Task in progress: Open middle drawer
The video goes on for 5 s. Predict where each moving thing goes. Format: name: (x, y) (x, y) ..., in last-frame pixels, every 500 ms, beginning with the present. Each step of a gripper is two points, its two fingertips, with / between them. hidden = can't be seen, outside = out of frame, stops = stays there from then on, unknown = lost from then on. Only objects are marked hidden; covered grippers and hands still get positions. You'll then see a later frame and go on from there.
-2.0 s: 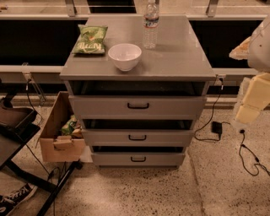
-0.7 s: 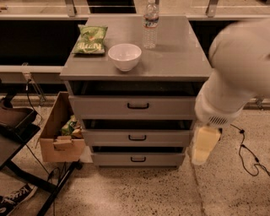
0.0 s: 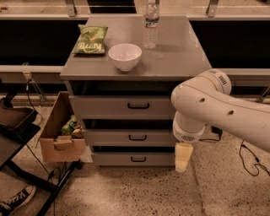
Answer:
robot gripper: (180, 170)/(184, 122) (178, 170)/(181, 125) (179, 170)/(181, 129) (182, 165)/(184, 127) (182, 162)/(183, 127) (179, 162)/(180, 130) (177, 160)/(178, 129) (174, 159)/(175, 128) (171, 158)/(173, 128) (169, 153)/(170, 130) (168, 143)/(169, 136)

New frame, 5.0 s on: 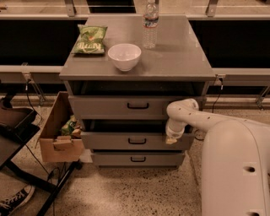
gray drawer with black handle: (138, 135) (138, 138) (138, 139) (138, 139) (138, 140) (138, 141) (138, 142) (138, 144) (138, 147) stops
robot gripper: (168, 143)/(169, 136) (169, 145)/(170, 139) (170, 149)/(170, 138) (170, 154)/(171, 134) (170, 158)/(171, 131) (170, 163)/(171, 138) (170, 168)/(170, 144) (169, 163)/(170, 154) (170, 166)/(170, 160) (171, 167)/(171, 160) (171, 169)/(171, 159)

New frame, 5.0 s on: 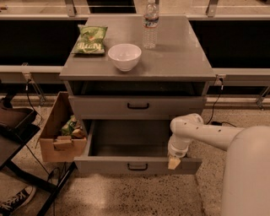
gray drawer with black handle: (138, 148) (138, 149) (138, 149) (138, 151) (138, 156) (138, 159) (138, 161) (138, 162) (138, 164) (138, 165) (138, 166)
robot gripper: (171, 169)/(171, 159) (171, 176)/(171, 153) (173, 180)/(173, 148) (172, 185)/(170, 159) (173, 188)/(171, 173) (174, 193)/(173, 184) (175, 195)/(174, 186) (175, 198)/(175, 189) (176, 201)/(175, 192) (177, 204)/(176, 194) (178, 205)/(177, 196)

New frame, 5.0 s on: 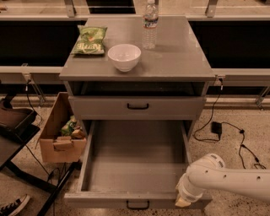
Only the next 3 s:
robot gripper: (178, 205)/(177, 196) (179, 208)/(178, 198) (179, 209)/(178, 198) (182, 214)/(181, 185) (190, 214)/(188, 175) (200, 214)/(197, 167) (219, 208)/(211, 148)

